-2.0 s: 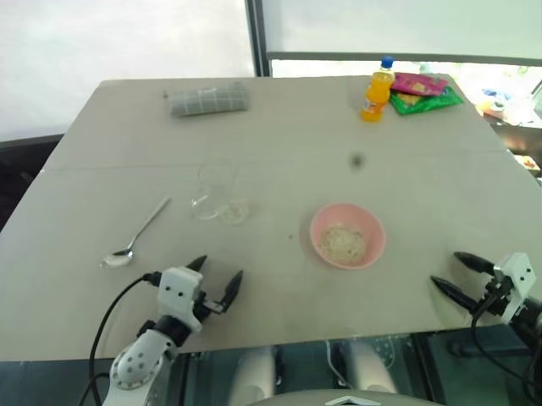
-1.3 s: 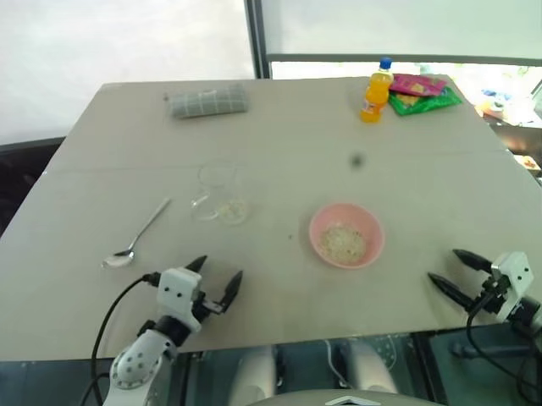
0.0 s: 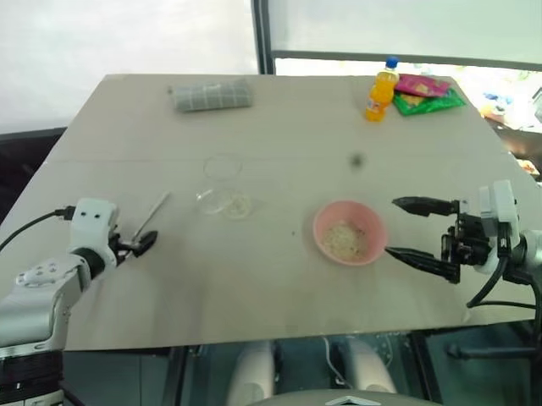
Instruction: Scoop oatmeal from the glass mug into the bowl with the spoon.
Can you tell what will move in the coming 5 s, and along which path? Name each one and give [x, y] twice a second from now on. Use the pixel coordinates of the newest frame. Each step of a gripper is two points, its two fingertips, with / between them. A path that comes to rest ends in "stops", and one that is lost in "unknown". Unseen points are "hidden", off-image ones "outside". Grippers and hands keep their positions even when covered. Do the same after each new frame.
metal spoon: [134, 239] [135, 237] [99, 125] [234, 90] [315, 111] [320, 120] [348, 121] [389, 123] [390, 131] [385, 138] [361, 162]
left gripper: [117, 222]/[158, 232] [134, 235]/[138, 238] [98, 130]/[106, 131] [227, 93]/[234, 98] [309, 112]/[314, 117] [312, 115]/[321, 128] [258, 106]/[283, 127] [176, 141]/[210, 151] [168, 198]/[196, 202] [177, 192]/[200, 197] [188, 184]/[194, 185]
right gripper: [392, 201]/[384, 249] [393, 193]/[382, 237] [394, 168]/[378, 209] [373, 85]/[360, 109] [340, 57]/[344, 69] [340, 67]/[343, 75] [377, 75]/[379, 81] [431, 82]/[432, 90] [428, 93]/[430, 101] [422, 99]/[425, 107] [395, 120]/[397, 128]

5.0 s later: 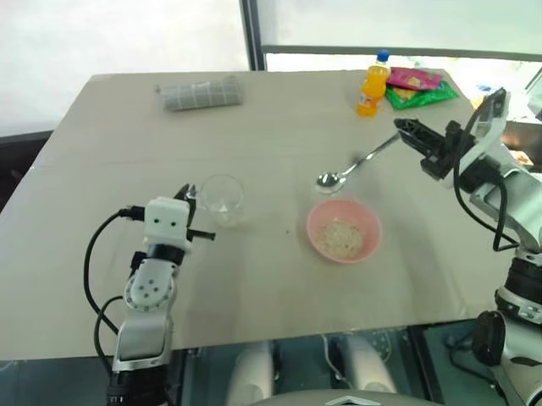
metal spoon: [361, 162] [354, 137] [331, 119] [328, 96] [305, 145] [302, 150] [305, 148] [309, 149] [312, 149] [320, 145] [326, 141]
clear glass mug: [222, 200] [236, 191] [282, 157] [289, 163] [297, 158] [298, 156] [295, 160] [291, 165] [286, 171] [287, 175] [293, 176]
spoonful of oatmeal: [228, 216] [241, 206] [282, 172] [288, 179] [293, 176] [296, 174] [295, 172] [291, 170] [287, 169] [289, 162] [293, 158]
left gripper: [188, 184]/[194, 185] [205, 172]/[211, 174] [257, 125]/[262, 129] [269, 135]/[274, 139] [276, 128]/[280, 132] [277, 128]/[281, 132] [276, 131]/[280, 135] [273, 134]/[278, 138] [271, 137]/[276, 141] [268, 145]/[273, 149] [273, 147]/[277, 152]
right gripper: [395, 120]/[397, 128] [390, 90]/[393, 98] [343, 59]/[346, 66] [345, 30]/[347, 37] [304, 106]/[302, 113] [294, 119]/[291, 126] [304, 117]/[302, 124] [319, 115]/[319, 122] [335, 113]/[337, 120] [349, 110]/[351, 117] [358, 108]/[360, 115]

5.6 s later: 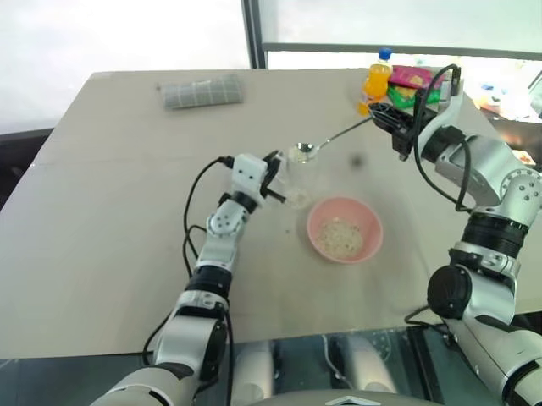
metal spoon: [333, 138] [336, 139] [339, 140] [346, 148] [363, 168] [374, 192] [375, 202] [375, 188] [364, 153] [333, 138] [310, 176]
spoonful of oatmeal: [298, 154] [302, 152] [305, 149] [312, 158] [328, 179] [341, 211] [346, 231] [347, 235] stops
right gripper: [368, 105]/[370, 112] [376, 108]/[378, 115] [380, 118]/[381, 124] [388, 125]/[388, 132] [402, 143]/[402, 150] [406, 162]/[407, 167] [385, 165]/[386, 170] [379, 151]/[377, 157] [383, 109]/[386, 115] [357, 82]/[359, 88] [334, 77]/[329, 81]

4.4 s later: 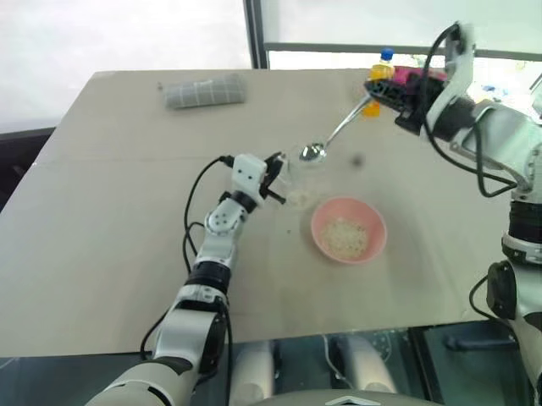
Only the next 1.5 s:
metal spoon: [339, 129] [310, 176] stops
left gripper: [280, 152]/[284, 156] [281, 154]/[285, 158] [278, 154]/[285, 164] [271, 158]/[282, 166]
right gripper: [364, 83]/[367, 89] [330, 79]/[326, 84] [346, 68]/[343, 72] [363, 79]/[360, 84]

